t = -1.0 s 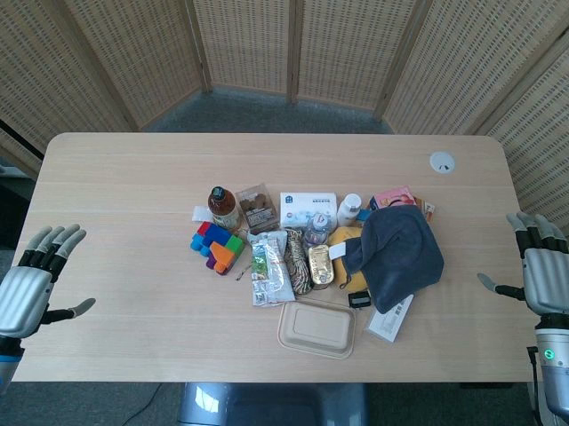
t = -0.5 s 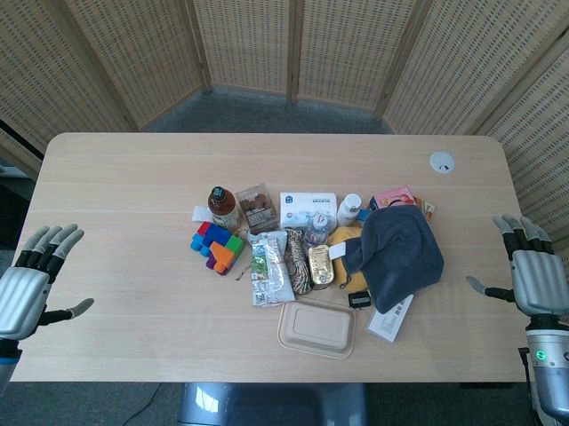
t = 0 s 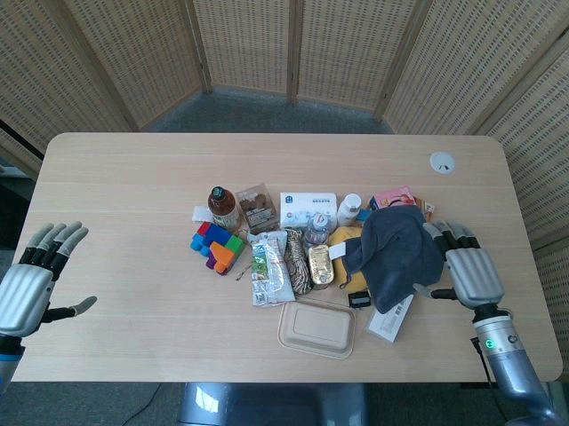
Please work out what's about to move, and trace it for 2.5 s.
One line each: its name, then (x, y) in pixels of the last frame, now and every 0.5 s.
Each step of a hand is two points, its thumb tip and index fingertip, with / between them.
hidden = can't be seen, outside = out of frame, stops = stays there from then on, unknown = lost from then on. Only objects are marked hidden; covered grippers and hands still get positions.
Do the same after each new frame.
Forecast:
dark blue towel: (397, 254) (397, 254) (395, 256) (396, 262) (421, 249) (429, 228)
left robot hand: (96, 298)/(87, 229) (88, 299)/(78, 231) (82, 301)/(70, 231) (83, 300)/(71, 231) (91, 298)/(81, 230) (91, 299)/(81, 231)
right robot hand: (414, 285)/(424, 225) (389, 276)/(392, 219) (390, 270)/(393, 223) (402, 262)/(404, 237) (425, 246)/(432, 222) (433, 225)/(442, 200)

